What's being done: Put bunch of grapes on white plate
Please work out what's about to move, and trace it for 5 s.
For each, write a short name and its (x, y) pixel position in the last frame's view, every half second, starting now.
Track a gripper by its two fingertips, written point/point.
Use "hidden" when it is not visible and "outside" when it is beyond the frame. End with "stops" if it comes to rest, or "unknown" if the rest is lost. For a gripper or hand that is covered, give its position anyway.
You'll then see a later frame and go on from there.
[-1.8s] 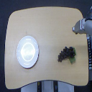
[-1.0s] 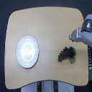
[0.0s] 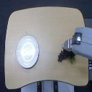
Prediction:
bunch of dark grapes: (67, 54) (67, 54) (67, 54) (67, 54) (67, 54) (66, 53) (66, 53) (66, 52) (64, 51) (59, 49) (48, 52)
robot gripper: (65, 50)/(74, 50) (64, 53)/(73, 53) (64, 53)/(73, 53) (64, 53)/(72, 53) (64, 52)/(71, 52) (65, 51)/(70, 51) (65, 51)/(69, 51) (65, 50)/(68, 50) (63, 48)/(66, 48) (57, 45)/(60, 46) (45, 48)/(48, 48)

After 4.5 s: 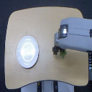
bunch of dark grapes: (59, 49) (48, 52) (37, 55) (29, 57) (28, 55) (27, 55) (27, 55) (26, 55) (26, 55) (26, 54) (26, 53)
robot gripper: (57, 45)/(60, 46) (45, 48)/(48, 48) (34, 51)/(37, 51) (27, 53)/(29, 53) (25, 51)/(28, 51) (25, 51)/(28, 50) (25, 50)/(27, 50) (24, 50)/(27, 50) (23, 50)/(28, 50) (22, 50)/(29, 50) (21, 49)/(29, 49)

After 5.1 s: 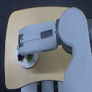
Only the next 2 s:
robot gripper: (21, 49)/(29, 49) (19, 45)/(29, 45) (18, 41)/(28, 41) (25, 40)/(35, 41) (34, 40)/(44, 40)

